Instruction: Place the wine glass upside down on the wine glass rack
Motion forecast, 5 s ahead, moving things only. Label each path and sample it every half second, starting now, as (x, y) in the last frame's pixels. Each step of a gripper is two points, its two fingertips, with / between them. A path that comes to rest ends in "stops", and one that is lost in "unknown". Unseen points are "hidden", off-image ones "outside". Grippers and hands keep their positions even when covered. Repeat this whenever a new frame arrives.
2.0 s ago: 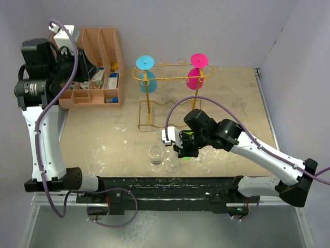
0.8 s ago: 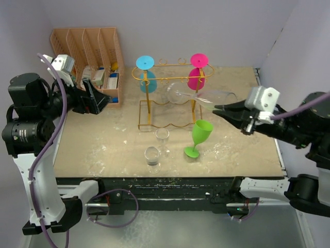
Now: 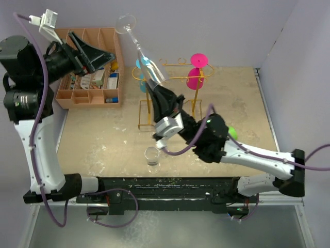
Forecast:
clear champagne flute: (143, 53) (131, 53) (119, 56) (114, 58) (115, 58) (111, 58) (116, 84) (129, 95) (138, 100) (141, 101) (143, 100)
green plastic goblet: (222, 136) (220, 138) (219, 136) (216, 131) (212, 123) stops
robot's left gripper: (103, 58)/(114, 54) (106, 43)/(113, 36) (110, 41)/(115, 35) (114, 39)/(115, 38) (116, 40)/(116, 39) (111, 37)/(111, 38) (119, 73)/(120, 74) (136, 87)/(137, 88) (144, 93)/(145, 94) (145, 92)/(146, 93) (147, 90)/(148, 91)
robot's right gripper: (147, 81)/(147, 80) (129, 82)/(129, 82) (115, 84)/(116, 84) (112, 84)/(113, 84) (109, 89)/(112, 86) (116, 119)/(127, 103) (147, 108)/(168, 86) (162, 107)/(184, 91) (164, 109)/(185, 97) (148, 135)/(160, 114) (148, 144)/(157, 122)

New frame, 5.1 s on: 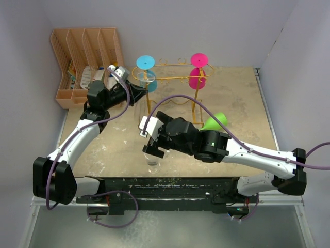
clear champagne flute: (163, 142) hidden (162, 142) hidden (170, 123) (168, 103) (150, 81) (143, 61) (141, 63) (135, 65) (136, 65)
robot's left gripper: (147, 90)/(148, 91) (145, 90)/(148, 93) (142, 92)/(148, 97) (138, 98)/(145, 105) (126, 106)/(138, 117) (113, 99)/(130, 109) (108, 77)/(123, 84) (132, 60)/(136, 51) (136, 53)/(138, 45) (137, 50)/(139, 46) (138, 48)/(138, 47)
robot's right gripper: (149, 144)/(157, 122) (156, 142)/(161, 129) (158, 140)/(161, 131) (161, 138)/(162, 137) (165, 126)/(165, 126) (176, 113)/(176, 112) (160, 86)/(161, 85) (143, 85)/(144, 85) (135, 91)/(135, 91) (130, 92)/(131, 92) (130, 93)/(130, 93)

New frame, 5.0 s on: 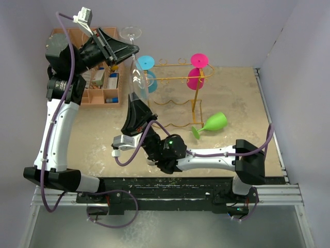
clear champagne flute: (136, 65) (138, 67) (130, 57) (148, 88) (150, 103) (161, 102) (161, 101) (162, 100) (163, 98) (165, 96) (166, 96)
robot's left gripper: (137, 48)/(138, 47) (139, 47)/(139, 47) (131, 36)/(131, 36) (155, 70)/(155, 70) (159, 91)/(159, 91) (166, 89)/(166, 89) (165, 92)/(165, 92) (165, 90)/(165, 90) (164, 89)/(168, 90) (163, 89)/(169, 92) (155, 98)/(166, 103)
robot's right gripper: (130, 93)/(131, 93) (129, 98)/(136, 93) (136, 114)/(153, 100) (166, 107)/(190, 92) (189, 98)/(215, 92) (190, 94)/(216, 89) (183, 96)/(209, 90) (178, 99)/(204, 93) (175, 102)/(200, 95) (175, 102)/(200, 95) (168, 108)/(192, 99)

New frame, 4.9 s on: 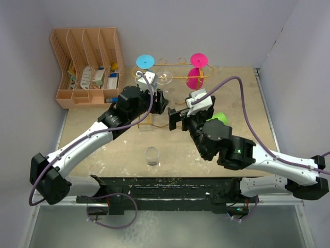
clear wine glass: (153, 158) (153, 158) (153, 158) (153, 157) (155, 152) (156, 147) (157, 105) (174, 74) (179, 73) (177, 81) (178, 84)
robot's left gripper: (157, 97)/(168, 101) (141, 102)/(154, 112) (143, 130)/(148, 147) (140, 137)/(145, 152) (147, 139)/(151, 150) (150, 148)/(150, 148) (134, 89)/(134, 90) (159, 69)/(160, 69) (159, 83)/(159, 83) (153, 88)/(154, 88) (158, 93)/(159, 93)
robot's right gripper: (169, 107)/(194, 98) (177, 110)/(201, 100) (173, 121)/(195, 111) (184, 117)/(206, 110) (183, 116)/(205, 109) (198, 109)/(221, 104) (209, 102)/(231, 102) (175, 104)/(191, 93) (165, 86)/(169, 81) (188, 85)/(187, 76) (180, 76)/(179, 73)

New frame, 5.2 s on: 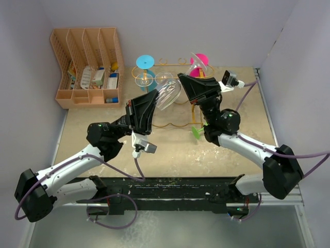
clear wine glass: (179, 85) (183, 79) (200, 85) (199, 100) (206, 98) (201, 99) (198, 97) (202, 96) (201, 95) stops
robot's left gripper: (159, 93)/(159, 93) (157, 88)/(167, 95) (133, 61)/(150, 83) (117, 51)/(136, 78) (118, 58)/(136, 84) (120, 59)/(137, 84) (120, 59)/(137, 85) (120, 59)/(138, 85) (119, 58)/(137, 84) (121, 59)/(138, 84) (122, 59)/(139, 84)
robot's right gripper: (180, 75)/(179, 74) (186, 69)/(186, 69) (203, 74)/(204, 74) (202, 95)/(203, 95) (206, 93)/(207, 92) (201, 93)/(202, 92) (199, 90)/(199, 90) (203, 89)/(204, 88) (202, 88)/(202, 88) (200, 88)/(200, 88) (197, 94)/(211, 91)

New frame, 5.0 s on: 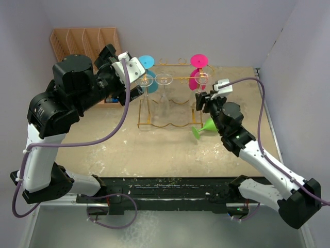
green plastic goblet: (211, 123) (211, 123) (211, 123) (211, 123) (211, 123) (209, 126) (206, 136) (205, 149) (204, 162) (198, 165) (193, 153)
robot's left gripper: (122, 59)/(139, 84) (123, 61)/(140, 86) (124, 68)/(141, 92) (126, 69)/(143, 93) (127, 70)/(143, 93) (127, 71)/(144, 92) (129, 74)/(144, 96) (128, 77)/(143, 98) (129, 81)/(143, 102) (130, 87)/(143, 108) (135, 90)/(147, 111)
robot's right gripper: (197, 93)/(211, 91) (202, 107)/(221, 103) (223, 106)/(239, 110) (221, 111)/(233, 118) (219, 112)/(228, 118) (219, 114)/(220, 115) (213, 123)/(216, 125) (225, 123)/(230, 128) (221, 147)/(228, 154) (209, 158)/(213, 163) (204, 145)/(204, 145)

